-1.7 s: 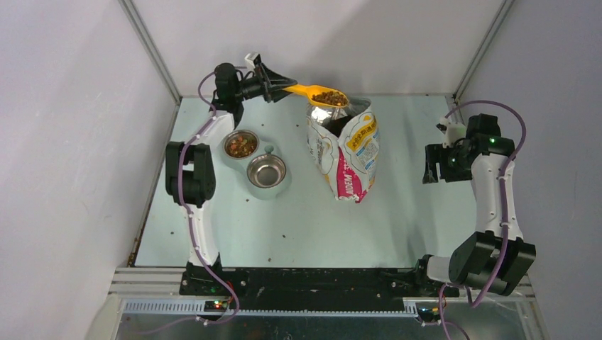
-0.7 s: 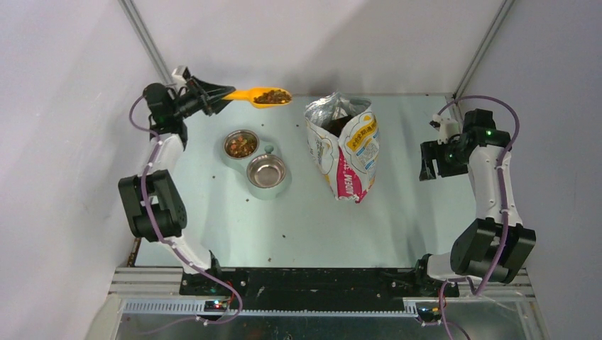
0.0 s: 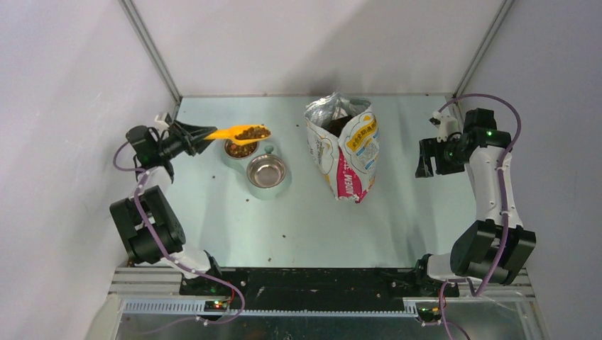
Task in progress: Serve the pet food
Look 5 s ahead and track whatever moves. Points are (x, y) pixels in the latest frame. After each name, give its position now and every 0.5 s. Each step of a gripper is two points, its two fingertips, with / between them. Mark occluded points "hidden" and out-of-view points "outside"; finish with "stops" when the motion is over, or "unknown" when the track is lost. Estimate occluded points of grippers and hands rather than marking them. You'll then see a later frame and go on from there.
orange plastic scoop: (242, 134) (239, 155) (239, 169) (243, 162) (245, 153) (246, 141) (251, 125) (285, 95) (325, 94) (332, 110) hidden
robot's left gripper: (217, 132)/(215, 128) (218, 160)/(219, 156) (220, 158)/(222, 155) (238, 144)/(242, 144) (239, 134)/(244, 135) (241, 115)/(246, 116) (244, 126)/(249, 127) (267, 74)/(271, 75) (313, 72)/(317, 74) (321, 94)/(326, 97) (335, 112)/(339, 115)

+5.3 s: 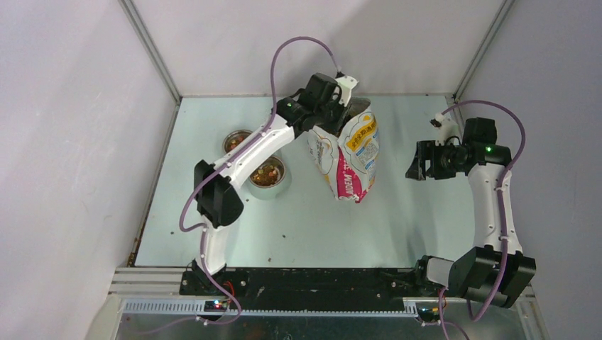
orange plastic scoop: hidden hidden hidden hidden hidden (345, 129) (337, 119) (333, 115) (329, 109) (325, 104) (320, 108)
robot's left gripper: (338, 123)/(343, 126) (343, 129)/(348, 132) (343, 132)/(347, 134) (343, 132)/(347, 133) (343, 130)/(346, 130) (340, 118)/(342, 116) (322, 106)/(324, 103) (314, 102)/(316, 99) (312, 105)/(314, 102) (301, 94)/(301, 90) (296, 100)/(295, 96)
robot's right gripper: (407, 174)/(425, 173) (406, 178)/(423, 177) (406, 178)/(424, 177) (406, 179)/(424, 177) (407, 179)/(426, 177) (408, 179)/(427, 178) (409, 179)/(428, 178) (410, 179)/(429, 178) (411, 179)/(430, 178) (416, 186)/(436, 184) (424, 194)/(444, 190)

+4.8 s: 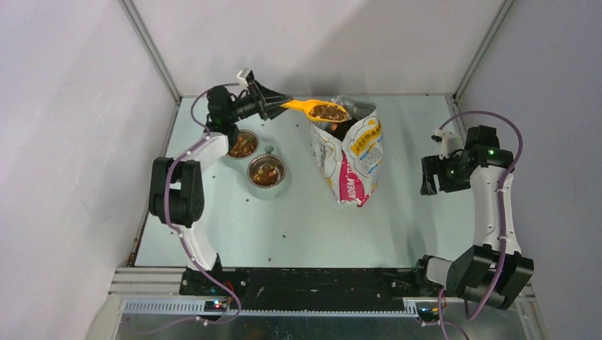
orange plastic scoop: (320, 110) (322, 104) (297, 97) (266, 116) (243, 138) (245, 148) (247, 158) (249, 167) (257, 165) (255, 160) (258, 172)
robot's left gripper: (294, 102)/(293, 98) (297, 99)/(295, 95) (273, 93)/(271, 89) (238, 110)/(236, 106) (218, 138)/(216, 134) (218, 158)/(218, 154) (220, 167)/(221, 163) (233, 156)/(236, 154) (252, 149)/(256, 149) (250, 147)/(254, 148) (247, 127)/(252, 128)
robot's right gripper: (422, 192)/(442, 188) (426, 199)/(446, 195) (424, 199)/(444, 194) (417, 193)/(436, 188) (412, 190)/(430, 185) (410, 181)/(428, 177) stops

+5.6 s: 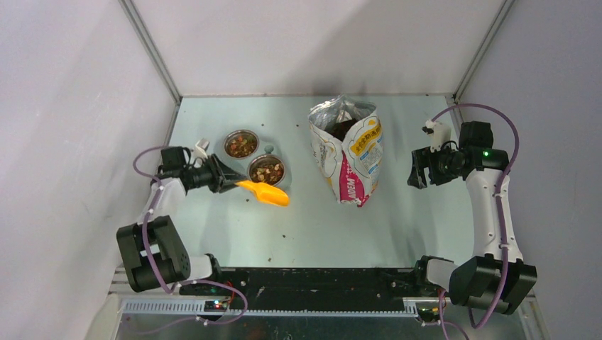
orange plastic scoop: (265, 193) (258, 213) (250, 216) (246, 217) stops
printed pet food bag: (347, 149) (347, 149) (347, 149) (347, 149) (347, 149) (348, 150) (352, 160) (357, 183) stops
robot's left gripper: (244, 180)/(246, 177) (235, 207)/(236, 201) (228, 221)/(234, 206) (214, 210)/(219, 201) (222, 155)/(236, 149) (227, 143)/(240, 138) (261, 98)/(276, 100) (313, 99)/(323, 111) (314, 117)/(312, 142) (338, 141)/(332, 161) (334, 152)/(334, 152)
robot's right gripper: (409, 182)/(428, 176) (409, 182)/(427, 176) (409, 184)/(428, 178) (396, 151)/(415, 138) (336, 133)/(345, 116) (326, 144)/(329, 136) (338, 156)/(338, 156) (374, 191)/(374, 191) (381, 197)/(382, 175) (388, 203)/(395, 180) (385, 185)/(385, 185)

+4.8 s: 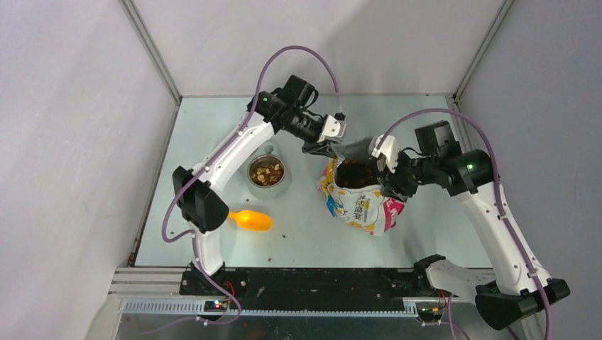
printed pet food bag: (360, 187) (355, 183) (346, 178) (342, 175) (342, 175) (343, 176) (344, 177) (342, 176) (342, 175) stops
robot's left gripper: (338, 151)/(337, 157) (308, 149)/(308, 149) (301, 151)/(301, 151) (300, 140)/(301, 149) (318, 144)/(316, 159) (311, 149)/(311, 149) (305, 145)/(305, 145) (304, 145)/(304, 145) (307, 140)/(305, 152) (306, 149)/(306, 149) (306, 145)/(306, 145)
robot's right gripper: (382, 192)/(387, 180) (399, 164)/(399, 164) (393, 162)/(394, 159) (371, 169)/(375, 155) (372, 169)/(376, 155) (385, 164)/(386, 160) (390, 159)/(390, 159) (374, 163)/(376, 155) (383, 161)/(386, 148) (391, 162)/(391, 161) (395, 156)/(395, 156)

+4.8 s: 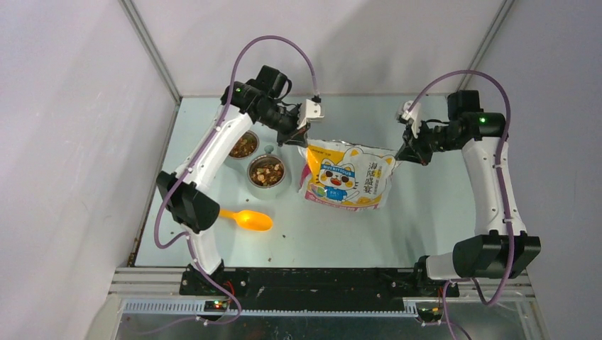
robot's left gripper: (306, 145)/(306, 145) (305, 145)/(305, 145) (304, 143)/(304, 147) (313, 147)/(313, 147) (314, 143)/(314, 143) (316, 144)/(316, 151) (327, 145)/(327, 145) (323, 144)/(323, 144) stops
robot's right gripper: (397, 156)/(397, 156) (385, 166)/(388, 156) (379, 159)/(379, 159) (380, 159)/(380, 159) (384, 155)/(384, 155) (375, 159)/(377, 150) (372, 155)/(373, 151) (377, 152)/(377, 152) (371, 157)/(373, 149) (375, 152)/(375, 152) (378, 158)/(379, 152)

